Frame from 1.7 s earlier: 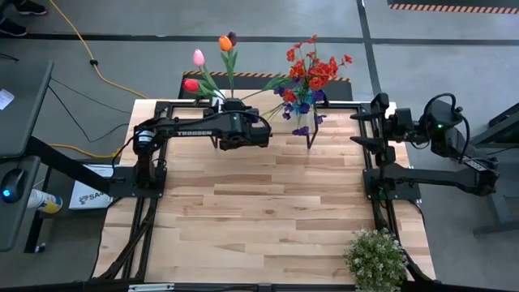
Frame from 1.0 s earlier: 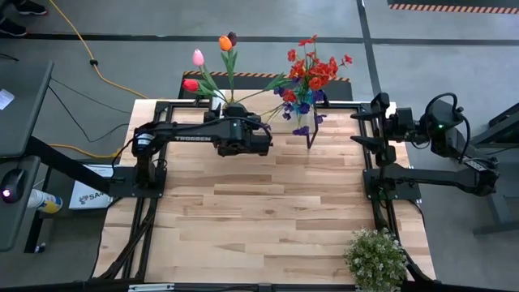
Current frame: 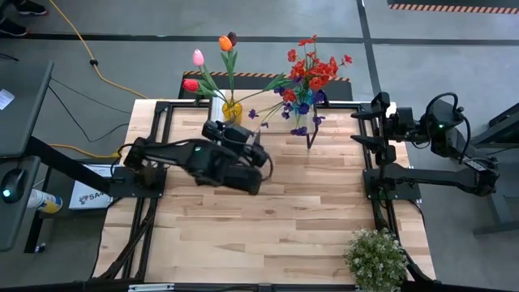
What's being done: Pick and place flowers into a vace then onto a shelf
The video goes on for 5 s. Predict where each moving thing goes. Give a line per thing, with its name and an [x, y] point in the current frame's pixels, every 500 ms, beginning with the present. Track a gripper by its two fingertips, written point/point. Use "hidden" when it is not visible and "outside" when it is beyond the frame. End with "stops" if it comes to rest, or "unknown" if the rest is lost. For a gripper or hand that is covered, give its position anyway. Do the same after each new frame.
robot's left gripper: [236, 116]/[260, 130] [225, 145]/[245, 168] [206, 161]/[221, 190] [187, 160]/[199, 183] [189, 167]/[200, 186] [192, 159]/[205, 174] [199, 151]/[214, 163] [213, 142]/[227, 156] [198, 129]/[209, 143] [192, 134]/[202, 148] [195, 139]/[204, 153]
robot's right gripper: [349, 136]/[348, 117] [348, 134]/[348, 115] [356, 121]/[359, 103] [363, 137]/[363, 120] [365, 146]/[366, 129] [373, 149]/[373, 132] [363, 151]/[363, 134] [363, 151]/[364, 133] [373, 152]/[374, 135] [367, 152]/[369, 136] [345, 156]/[345, 141]

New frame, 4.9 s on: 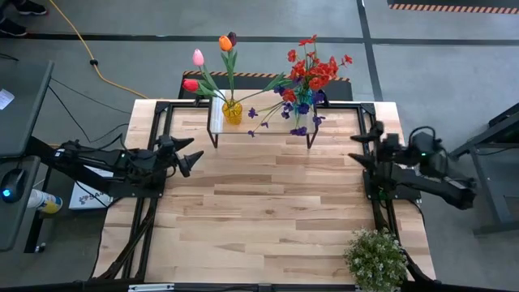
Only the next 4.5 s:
robot's right gripper: [351, 153]/[352, 138] [332, 160]/[331, 146] [329, 160]/[330, 146] stops

